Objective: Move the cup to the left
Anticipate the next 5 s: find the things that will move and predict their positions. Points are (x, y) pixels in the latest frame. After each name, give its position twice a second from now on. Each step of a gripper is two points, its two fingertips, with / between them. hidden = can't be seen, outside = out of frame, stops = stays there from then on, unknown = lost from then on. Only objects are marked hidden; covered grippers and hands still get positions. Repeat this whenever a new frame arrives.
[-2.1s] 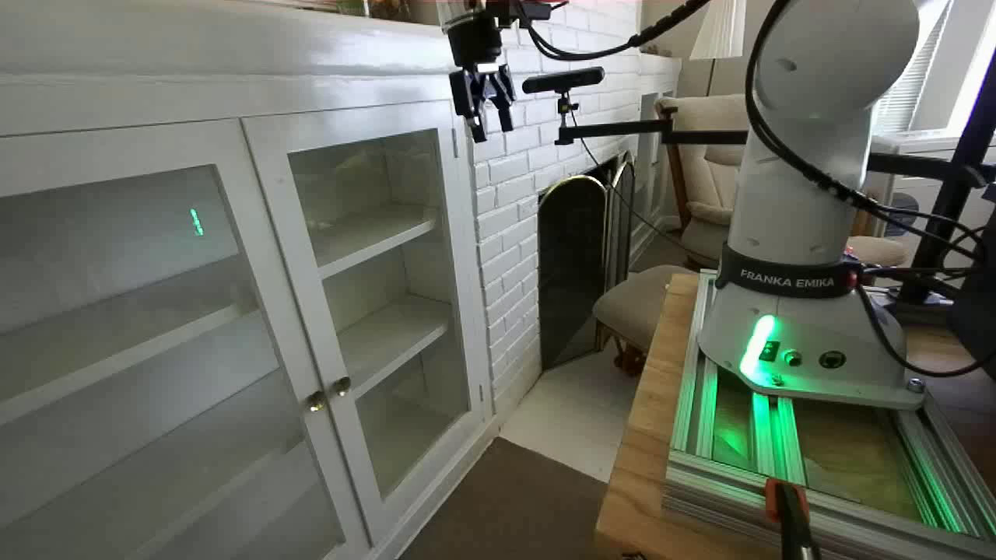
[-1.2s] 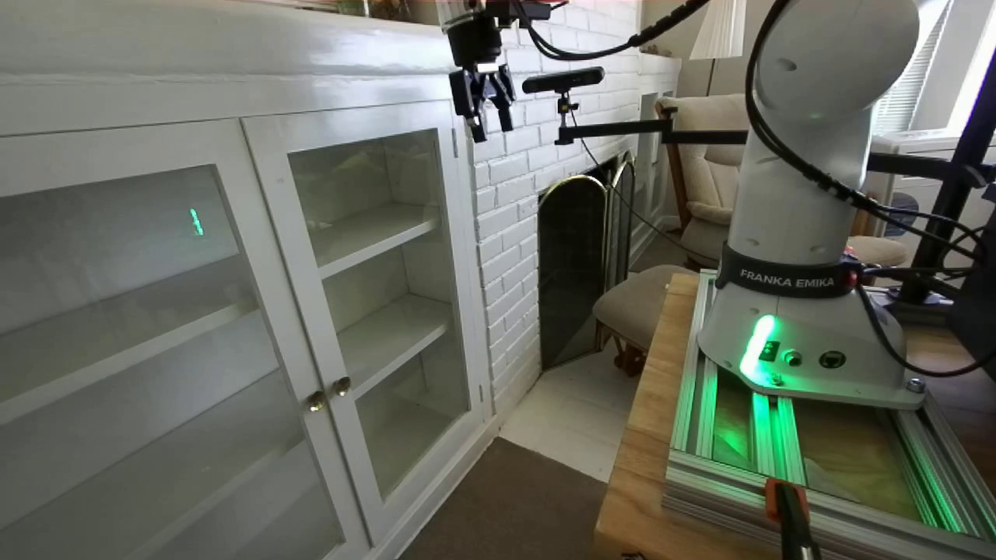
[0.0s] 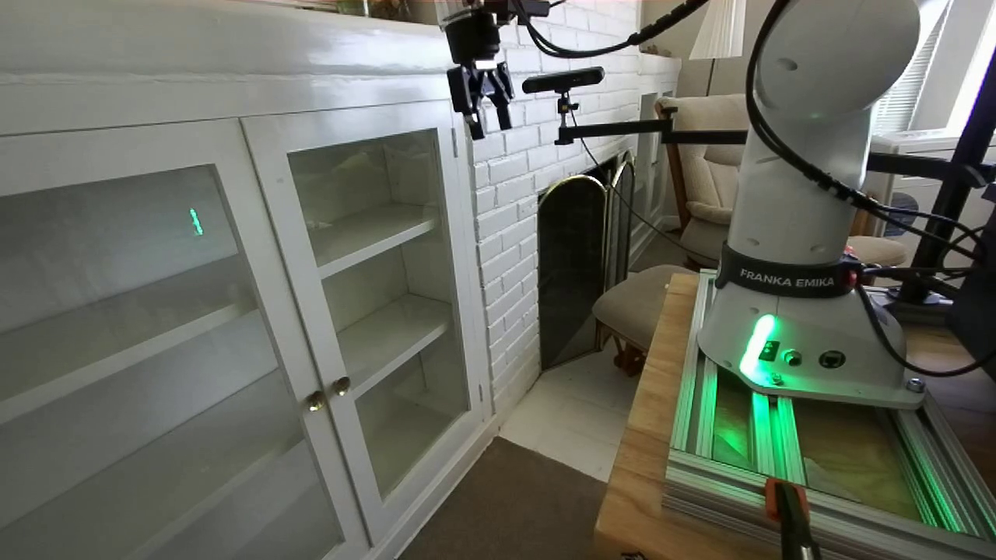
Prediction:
black robot gripper: (478, 138)/(506, 128) (471, 120)/(498, 110) (451, 69)/(482, 64) (433, 9)/(465, 11) outside outside outside outside outside outside outside

